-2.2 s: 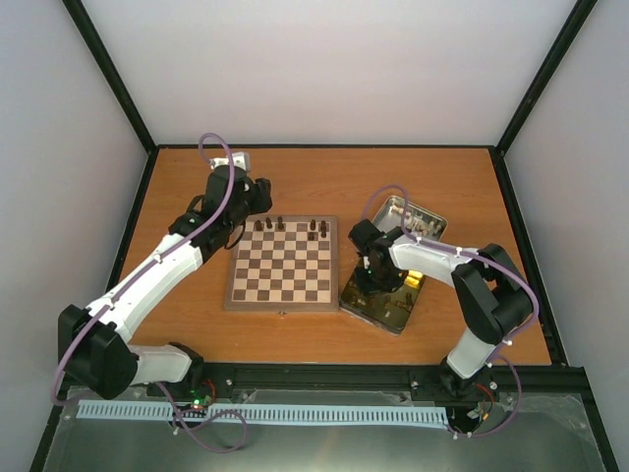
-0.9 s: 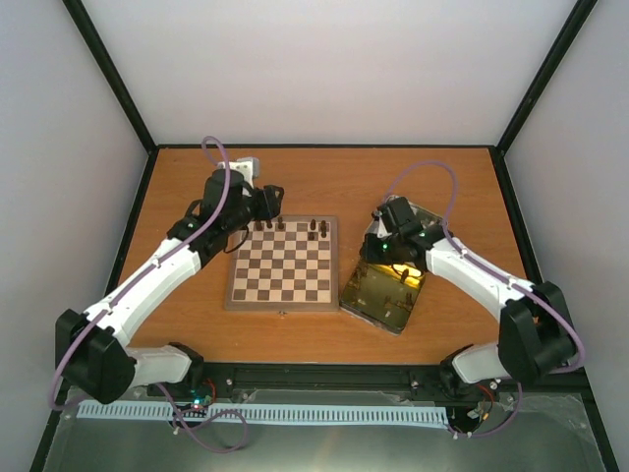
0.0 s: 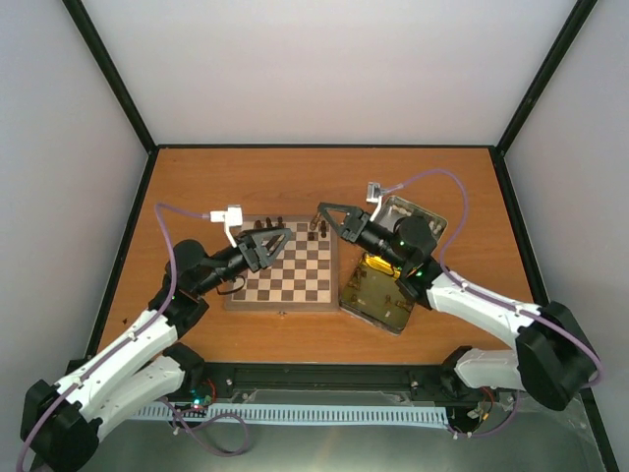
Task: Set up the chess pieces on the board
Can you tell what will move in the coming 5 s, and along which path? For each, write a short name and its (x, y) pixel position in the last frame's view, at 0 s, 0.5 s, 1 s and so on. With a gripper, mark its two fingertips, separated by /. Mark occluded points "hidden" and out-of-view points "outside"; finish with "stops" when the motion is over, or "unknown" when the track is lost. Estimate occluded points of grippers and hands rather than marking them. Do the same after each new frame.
tall dark chess piece: (314, 220) (304, 224) (301, 227) (299, 230) (301, 235) (297, 217) (283, 222) hidden hidden hidden (291, 224)
left gripper: (291, 231)/(291, 236) (295, 234)/(295, 240) (297, 234)/(297, 240) (297, 235)/(297, 240) (297, 238)/(297, 241) (289, 221)/(291, 225) (280, 222)/(281, 227) (285, 220)/(289, 223) (288, 219)/(294, 221) stops
right gripper: (319, 205)/(319, 209) (309, 207)/(309, 212) (304, 212)/(304, 217) (302, 218)/(302, 222) (306, 226)/(305, 231) (317, 227)/(315, 233) (341, 240)/(339, 245) (351, 247)/(349, 252) (355, 251)/(353, 256) stops

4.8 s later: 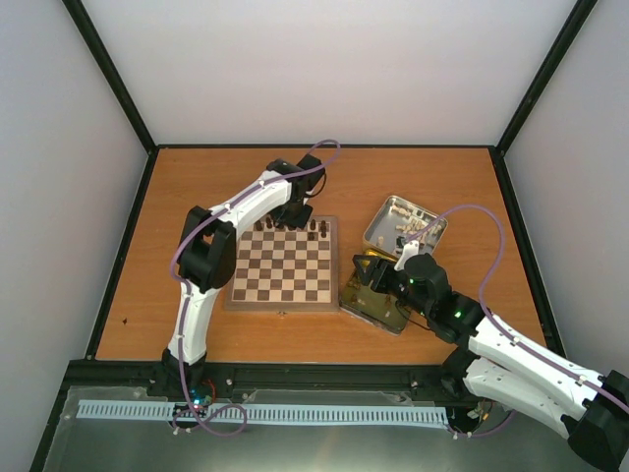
left gripper: (288, 222)/(295, 224) (286, 220)/(296, 223) (285, 221)/(296, 224) (286, 223)/(295, 226) (288, 225)/(295, 227) (286, 221)/(295, 224) (282, 215)/(292, 218) (280, 212)/(289, 216) (289, 226)/(291, 231) (295, 236)/(293, 243) (295, 236)/(293, 243)
right gripper: (355, 255)/(353, 260) (354, 255)/(352, 260) (354, 256)/(352, 261) (354, 257)/(352, 262) (354, 257)/(352, 262) (355, 257)/(353, 263) (362, 262)/(360, 269) (367, 267)/(366, 276) (362, 272)/(361, 281) stops

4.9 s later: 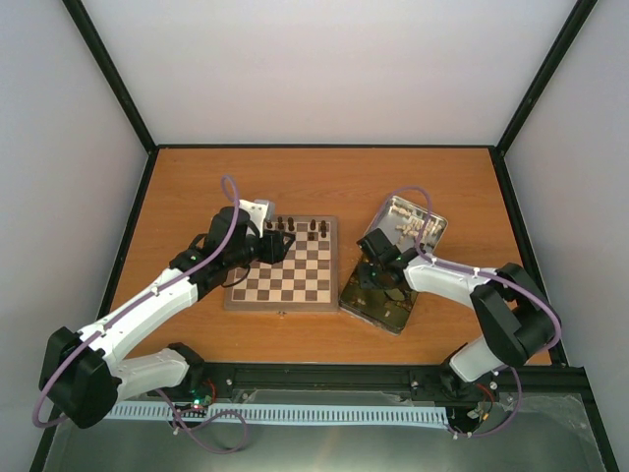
dark chess pawn: hidden hidden hidden hidden (309, 265) (302, 263) (301, 261) (303, 261) (307, 256) (310, 248) (309, 246)
left gripper: (295, 236)/(293, 243) (293, 238)/(291, 245) (293, 239)/(291, 246) (294, 241)/(292, 248) (302, 249)/(301, 255) (305, 250)/(304, 256) (306, 253)/(300, 262) (307, 253)/(303, 261) (309, 248)/(306, 255) (309, 241)/(308, 248) (309, 239)/(308, 247)
right gripper: (362, 272)/(363, 281) (358, 272)/(359, 279) (360, 272)/(361, 277) (355, 259)/(355, 264) (311, 266)/(311, 270) (302, 263)/(302, 267) (301, 261)/(301, 265) (302, 261)/(302, 265) (307, 257)/(306, 261) (313, 250)/(312, 254) (309, 246)/(309, 250)

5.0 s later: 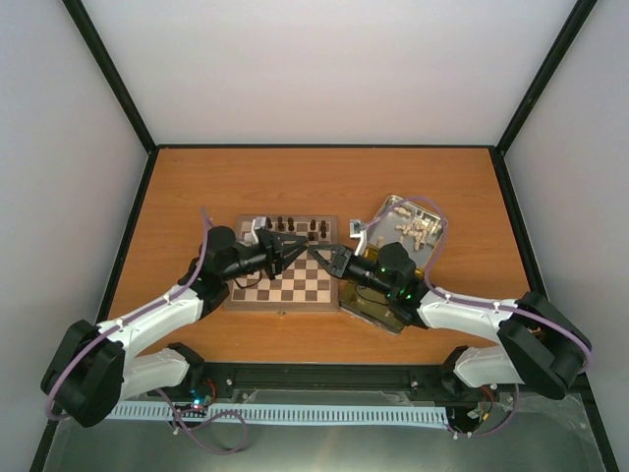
dark chess pawn: (309, 246) (304, 245) hidden hidden hidden hidden hidden hidden (300, 235) stops
left gripper: (309, 239)/(308, 247) (301, 240)/(299, 259) (251, 226)/(247, 249) (237, 232)/(237, 258) (229, 233)/(232, 261) (228, 233)/(231, 262) (228, 233)/(231, 262) (228, 233)/(231, 262) (230, 234)/(232, 262) (239, 234)/(238, 261) (249, 233)/(246, 259)
right gripper: (309, 246)/(309, 250) (306, 244)/(306, 248) (308, 248)/(309, 253) (296, 239)/(299, 243) (296, 235)/(300, 239) (297, 234)/(301, 237) (297, 234)/(302, 237) (296, 233)/(302, 237) (301, 231)/(306, 237) (332, 253)/(336, 260) (356, 278)/(359, 285)

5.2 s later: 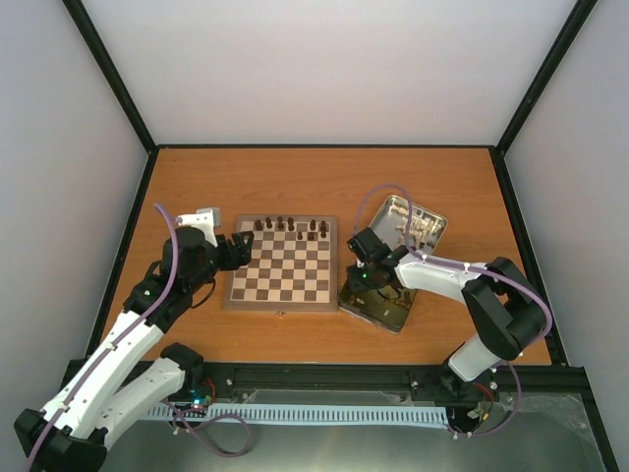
gold tin tray: (380, 289) (376, 286) (372, 284) (367, 279) stops
left gripper: (253, 232)/(250, 259) (253, 233)/(250, 259) (254, 233)/(250, 259) (255, 233)/(251, 259) (255, 235)/(252, 259) (255, 243)/(251, 267) (254, 254)/(250, 277) (254, 254)/(250, 277) (254, 255)/(250, 278) (247, 247)/(244, 273) (237, 239)/(236, 267)
right gripper: (354, 282)/(358, 289) (352, 282)/(356, 289) (349, 282)/(353, 289) (347, 278)/(351, 283) (350, 277)/(353, 282) (333, 269)/(336, 273) (310, 275)/(314, 279) (309, 279)/(313, 282) (307, 282)/(311, 285) (292, 264)/(296, 267) (274, 239)/(278, 242)

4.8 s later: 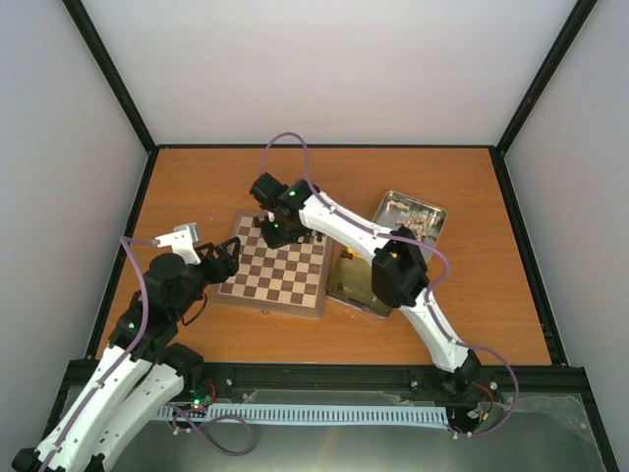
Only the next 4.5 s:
left gripper: (239, 238)/(237, 266) (234, 240)/(234, 268) (232, 241)/(233, 269) (233, 241)/(234, 269) (239, 241)/(239, 268) (263, 243)/(261, 261) (284, 228)/(283, 239) stops
right gripper: (272, 240)/(276, 243) (277, 236)/(282, 239) (280, 234)/(285, 236) (278, 231)/(285, 235) (283, 229)/(291, 234) (313, 235)/(318, 241) (354, 255)/(358, 264) stops

